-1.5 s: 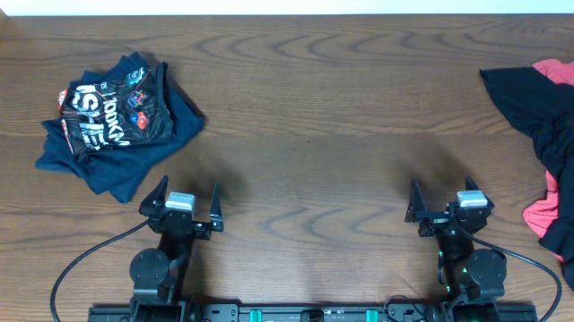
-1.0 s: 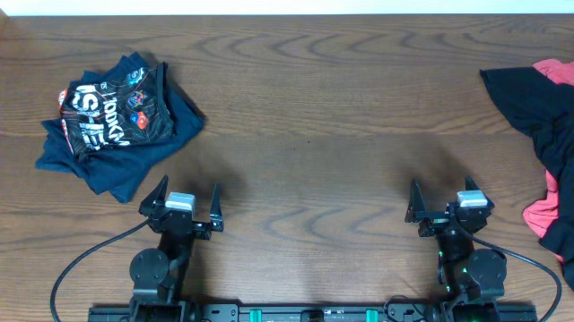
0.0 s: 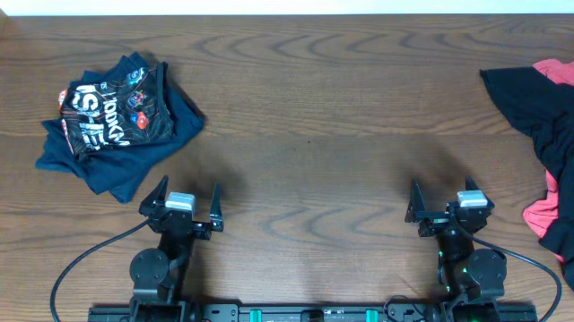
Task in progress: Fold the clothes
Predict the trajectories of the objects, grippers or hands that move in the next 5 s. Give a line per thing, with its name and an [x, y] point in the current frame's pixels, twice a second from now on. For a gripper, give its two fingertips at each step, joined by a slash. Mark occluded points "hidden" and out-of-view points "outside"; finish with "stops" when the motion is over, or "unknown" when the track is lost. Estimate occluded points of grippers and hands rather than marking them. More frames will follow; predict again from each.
black t-shirt: [547, 139] [547, 139] [547, 139] [547, 139] [547, 139] [547, 139] [547, 139] [547, 139] [551, 123] [478, 127] [476, 127]
pink garment: [556, 161] [556, 161] [556, 161] [556, 161] [556, 161] [556, 161] [556, 161] [556, 161] [556, 164] [550, 170] [549, 172]
robot's left gripper: [170, 177]/[217, 185] [170, 177]/[217, 185] [170, 177]/[217, 185] [170, 178]/[217, 186] [167, 178]/[215, 183] [175, 182]/[220, 183] [180, 183]/[223, 183] [180, 180]/[223, 180] [180, 178]/[223, 178] [180, 169]/[223, 169] [180, 166]/[224, 167]
robot's right gripper: [414, 181]/[464, 178] [414, 181]/[464, 178] [414, 181]/[464, 177] [410, 182]/[458, 178] [433, 175]/[486, 179] [432, 133]/[481, 137] [497, 119]/[544, 125] [532, 134]/[548, 136] [558, 88]/[558, 88] outside [419, 72]/[465, 72]

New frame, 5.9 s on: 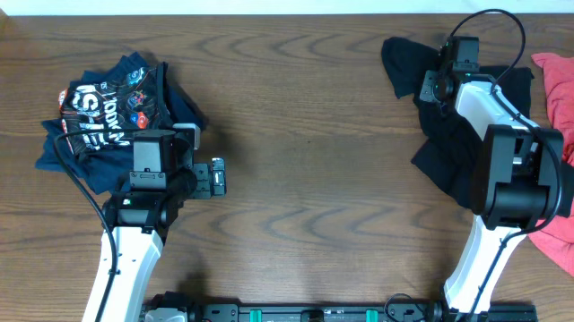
black t-shirt: [476, 127] [448, 109] [378, 91] [350, 83] [350, 83] [350, 83] [341, 92] [319, 116] [300, 134] stops
robot's left gripper: [180, 166]/[224, 167] [180, 166]/[224, 167] [181, 166]/[224, 166] [228, 141]/[266, 142] [312, 162]/[345, 160] [355, 141]/[387, 134] [365, 136]/[365, 135] [285, 186]/[286, 185] [202, 179]/[206, 177] [206, 184]/[215, 180] [196, 201]/[224, 191]
robot's right gripper: [435, 88]/[435, 88] [356, 24]/[356, 24] [325, 65]/[366, 57] [419, 113]/[462, 119] [440, 113]/[485, 124] [442, 117]/[489, 128] [442, 119]/[489, 130] [451, 120]/[498, 133] [431, 142]/[472, 155] [405, 156]/[436, 172] [420, 156]/[424, 158]

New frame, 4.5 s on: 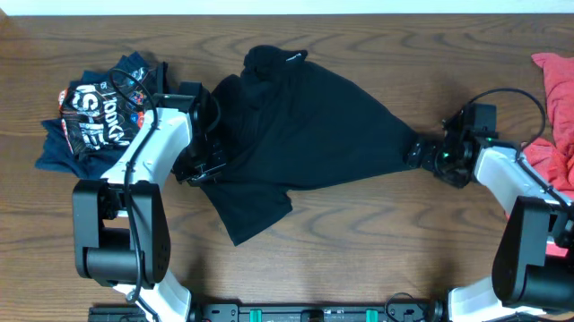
black t-shirt: [296, 135] [296, 135] [301, 137] [308, 140] [313, 141] [313, 141] [313, 141] [313, 143] [319, 134] [316, 139] [331, 143]
robot's left gripper: [206, 184]/[215, 180] [196, 201]/[224, 191] [202, 216]/[230, 205] [222, 203]/[248, 193] [237, 192]/[262, 182] [242, 211]/[260, 203] [246, 207]/[267, 199] [256, 205]/[257, 205] [244, 185]/[245, 185] [186, 88]/[187, 88] [178, 65]/[179, 65]
robot's right gripper: [405, 156]/[436, 172] [420, 156]/[424, 158] [451, 168]/[451, 168] [455, 170]/[455, 170] [455, 171]/[455, 171] [454, 171]/[456, 172] [454, 171]/[456, 172] [454, 172]/[456, 173] [464, 174]/[464, 174] [530, 109]/[530, 109] [569, 78]/[569, 78]

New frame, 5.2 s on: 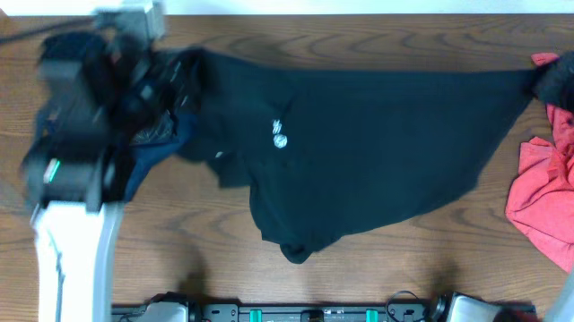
black t-shirt: [346, 141] [363, 62] [357, 51] [356, 131] [364, 142] [363, 141] [360, 140] stops
robot's left gripper: [202, 45]/[203, 45] outside [235, 80]/[236, 80] [246, 196]/[246, 195] [252, 190]/[253, 190] [260, 151]/[260, 151] [261, 142]/[263, 141] [233, 153]/[248, 149] [213, 174]/[231, 167] [224, 178]/[240, 172] [219, 175]/[220, 174]
robot's right gripper: [553, 67]/[553, 67] outside [545, 93]/[546, 93] [521, 200]/[521, 200] [513, 194]/[513, 194] [506, 170]/[508, 171] [502, 170]/[504, 171] [490, 186]/[492, 187] [471, 185]/[472, 186] [468, 185]/[470, 186] [472, 191]/[473, 192]

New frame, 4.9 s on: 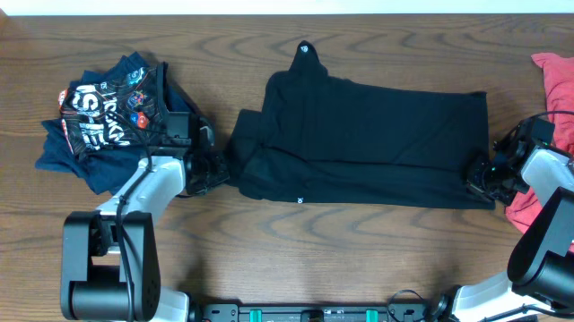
robot's left gripper: [224, 175]/[224, 175] [203, 178]/[209, 175] [208, 167]/[227, 159] [271, 193]/[293, 195] [293, 197]/[315, 203] [304, 194]/[305, 195] [311, 158]/[311, 159] [295, 153]/[308, 157] [291, 160]/[305, 163] stops
robot's right gripper: [470, 189]/[472, 190] [478, 197]/[480, 198] [478, 196]/[483, 199] [477, 195]/[484, 200] [476, 195]/[484, 200] [476, 195]/[484, 200] [488, 168]/[497, 174] [483, 181]/[494, 188] [484, 196]/[496, 203] [481, 201]/[490, 206] [482, 196]/[482, 196]

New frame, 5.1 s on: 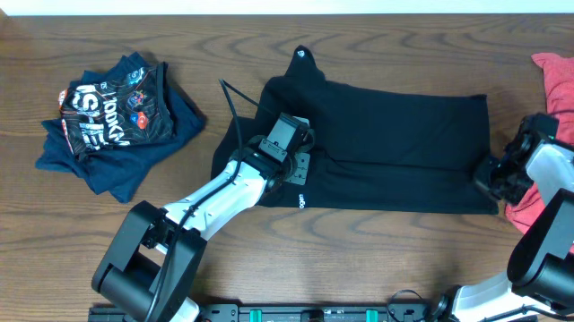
black t-shirt: [354, 146] [354, 146] [354, 146] [353, 155] [352, 166] [349, 170] stops
robot's left gripper: [291, 160]/[305, 163] [291, 160]/[305, 163] [255, 149]/[275, 151] [229, 171]/[249, 170] [221, 201]/[241, 200] [211, 203]/[244, 199] [213, 108]/[252, 105] [242, 104]/[272, 98] [287, 111]/[290, 110] [276, 105]/[278, 105] [276, 103]/[278, 103]
robot's right gripper: [482, 188]/[482, 188] [492, 150]/[495, 152] [483, 169]/[486, 171] [472, 188]/[475, 189] [479, 212]/[480, 212] [485, 200]/[490, 204] [493, 143]/[518, 158] [491, 145]/[515, 160] [492, 145]/[515, 159] [495, 132]/[514, 144] [478, 116]/[496, 127]

